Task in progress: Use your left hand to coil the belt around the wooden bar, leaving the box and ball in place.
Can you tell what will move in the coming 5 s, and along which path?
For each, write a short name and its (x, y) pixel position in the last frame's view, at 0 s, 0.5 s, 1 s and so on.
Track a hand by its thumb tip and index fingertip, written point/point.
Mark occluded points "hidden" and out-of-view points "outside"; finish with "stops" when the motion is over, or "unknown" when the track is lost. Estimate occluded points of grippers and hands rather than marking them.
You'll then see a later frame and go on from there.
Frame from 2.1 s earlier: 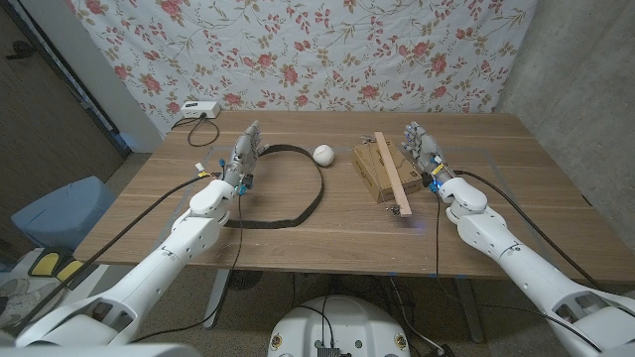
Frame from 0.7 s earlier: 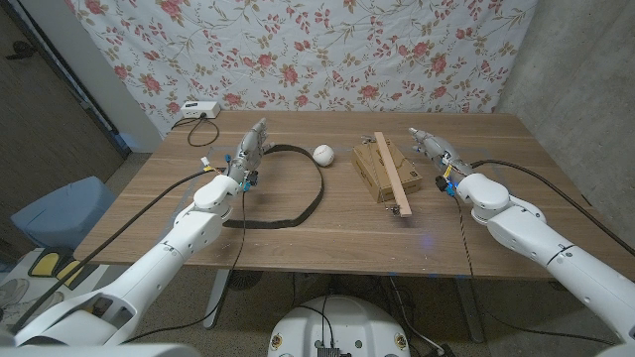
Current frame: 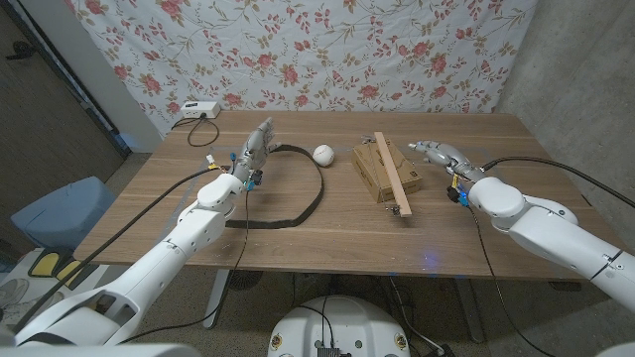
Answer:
wooden hanger bar with clips: (391, 174) (391, 174) (391, 174) (391, 174) (391, 174) (390, 173) (389, 172) (381, 167) (373, 163) (373, 159) (379, 152)
brown cardboard box: (386, 170) (386, 170) (386, 170) (386, 170) (386, 170) (384, 169) (383, 169) (379, 166) (369, 170) stops
right robot hand: (423, 160)/(409, 145) (420, 166)/(407, 157) (417, 172)/(405, 169) (415, 179)/(403, 179) (410, 183)/(400, 184) (401, 184)/(391, 186) (393, 184)/(382, 188) (391, 188)/(392, 183) (396, 188)/(402, 172) (401, 182)/(411, 162) (406, 174)/(417, 154)

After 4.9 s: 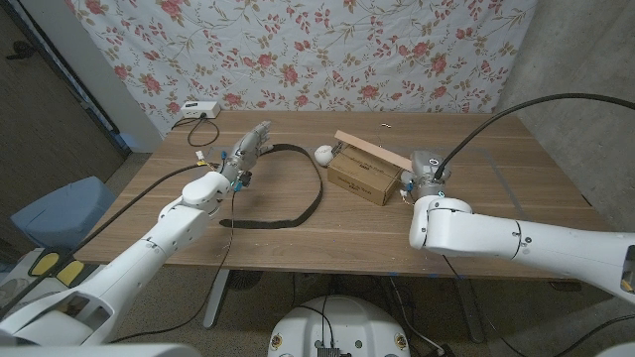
wooden hanger bar with clips: (378, 156) (385, 135) (387, 124) (391, 120) (395, 118) (400, 116) (401, 114) (402, 112) (407, 112) (412, 112) (416, 113)
left robot hand: (272, 147)/(268, 123) (260, 141)/(269, 129) (265, 138)/(280, 135) (278, 150)/(292, 149) (284, 168)/(301, 170) (289, 180)/(302, 185) (291, 183)/(302, 189) (294, 185)/(302, 193) (299, 187)/(305, 198) (303, 189)/(309, 202) (302, 191)/(310, 202)
right robot hand: (405, 177)/(416, 157) (413, 163)/(422, 145) (417, 156)/(426, 137) (421, 154)/(431, 135) (425, 153)/(435, 135) (429, 151)/(440, 133) (429, 149)/(440, 131) (430, 147)/(441, 130) (434, 148)/(445, 129) (439, 148)/(450, 130) (444, 147)/(455, 129)

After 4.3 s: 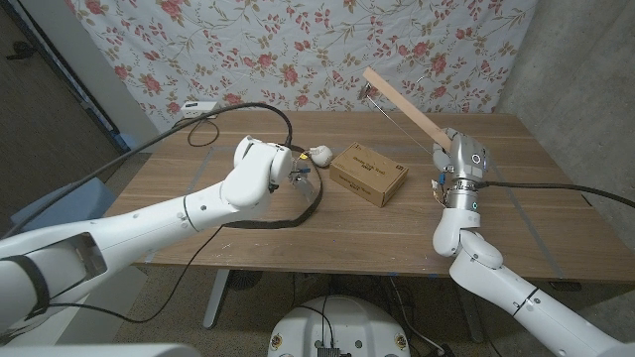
dark belt with metal buckle: (270, 187) (270, 187) (270, 187) (270, 187) (268, 187) (266, 186) (270, 180) (275, 169) (296, 156) (314, 146) (325, 129)
wooden hanger bar with clips: (411, 112) (414, 112) (418, 113) (422, 113) (418, 112) (415, 110) (404, 105) (394, 100) (382, 97) (373, 98) (368, 101)
left robot hand: (304, 188)/(309, 202) (302, 190)/(310, 202) (301, 192)/(311, 202) (300, 193)/(312, 202) (298, 195)/(306, 201) (296, 196)/(301, 199) (306, 173)/(312, 170) (316, 142)/(322, 133) (336, 124)/(346, 114) (352, 99)/(365, 89) (358, 68)/(374, 60)
right robot hand: (438, 149)/(449, 130) (442, 148)/(453, 130) (446, 147)/(458, 129) (450, 146)/(462, 129) (447, 144)/(458, 126) (443, 142)/(453, 124) (435, 137)/(443, 119) (429, 132)/(439, 114) (419, 126)/(430, 109) (410, 127)/(420, 110) (406, 130)/(415, 112)

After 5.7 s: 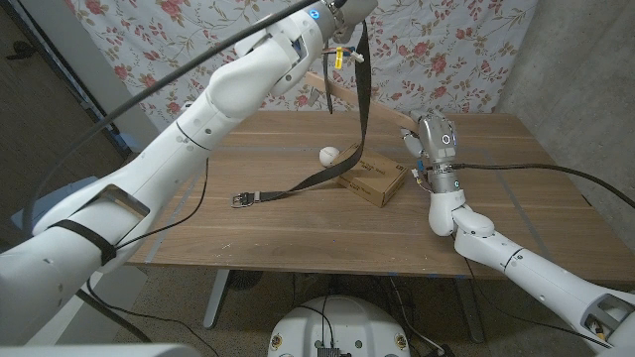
dark belt with metal buckle: (331, 111) (324, 99) (316, 93) (315, 97) (316, 102) (319, 103) (317, 101) (340, 92) (342, 100) (343, 104) (345, 109)
wooden hanger bar with clips: (363, 105) (359, 106) (354, 107) (358, 93) (355, 91) (354, 85) (359, 78) (365, 54) (366, 47) (372, 42) (379, 43)
left robot hand: (352, 22)/(365, 12) (345, 0)/(355, 0) outside (324, 4)/(335, 0) (315, 17)/(326, 10) (299, 29)/(311, 18) (285, 32)/(296, 21) (280, 55)/(292, 46) (284, 78)/(296, 70) (293, 98)/(305, 89) (303, 117)/(315, 107)
right robot hand: (403, 131)/(412, 113) (400, 134)/(409, 115) (397, 135)/(405, 116) (400, 125)/(411, 105) (398, 120)/(409, 99) (399, 114)/(410, 93) (397, 111)/(410, 92) (395, 95)/(410, 79) (396, 87)/(411, 69) (399, 78)/(415, 62) (406, 79)/(421, 63)

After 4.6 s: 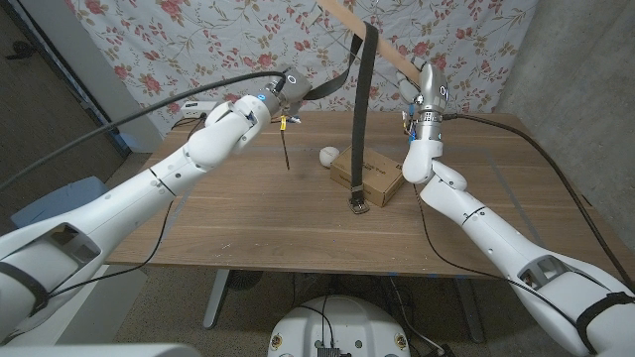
dark belt with metal buckle: (343, 105) (346, 111) (349, 116) (355, 113) (361, 107) (368, 102) (371, 88) (374, 73) (375, 66) (371, 65) (362, 65)
wooden hanger bar with clips: (373, 42) (380, 44) (387, 46) (390, 52) (392, 58) (394, 64) (390, 72) (386, 78) (382, 79) (376, 79) (365, 79)
white ball: (329, 157) (329, 157) (329, 157) (326, 156) (321, 155) (316, 155) (309, 153) (300, 151) stops
left robot hand: (295, 102)/(307, 93) (305, 120)/(317, 111) (315, 138)/(326, 128) (328, 129)/(341, 116) (343, 113)/(356, 96) (357, 97)/(372, 76) (368, 59)/(382, 39) (373, 32)/(387, 14) outside outside outside
right robot hand: (400, 76)/(416, 60) (408, 80)/(422, 64) (416, 84)/(429, 67) (421, 87)/(433, 71) (424, 91)/(436, 75) (428, 95)/(439, 79) (426, 102)/(438, 86) (423, 109)/(435, 92) (419, 114)/(431, 97) (413, 117)/(423, 99) (405, 115)/(415, 100)

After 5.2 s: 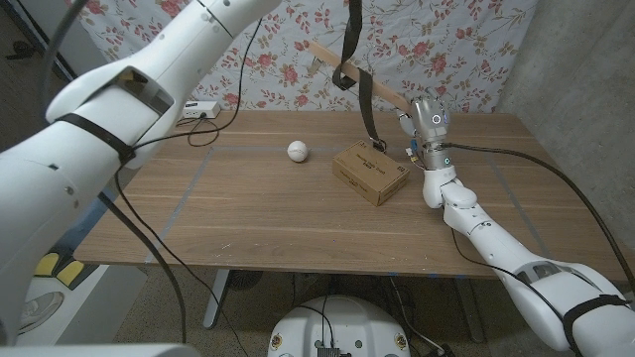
dark belt with metal buckle: (359, 65) (354, 73) (349, 80) (343, 87) (343, 90) (342, 92) (339, 96) (344, 103) (350, 99) (352, 87) (360, 80)
wooden hanger bar with clips: (361, 79) (357, 82) (353, 84) (349, 86) (352, 86) (354, 86) (355, 85) (355, 84) (355, 67) (355, 49) (364, 34)
left robot hand: outside outside outside (307, 7)/(316, 0) (309, 21)/(323, 6) (305, 36)/(320, 21) (303, 51)/(321, 38) (312, 70)/(330, 58) (321, 88)/(337, 77) (329, 98)/(342, 85) (336, 104)/(349, 89)
right robot hand: (402, 115)/(412, 100) (401, 113)/(409, 96) (401, 111)/(407, 91) (401, 109)/(405, 86) (405, 108)/(410, 85) (407, 107)/(412, 83) (407, 102)/(412, 79) (406, 90)/(410, 65) (403, 79)/(408, 56) (399, 71)/(409, 51) (400, 68)/(414, 49)

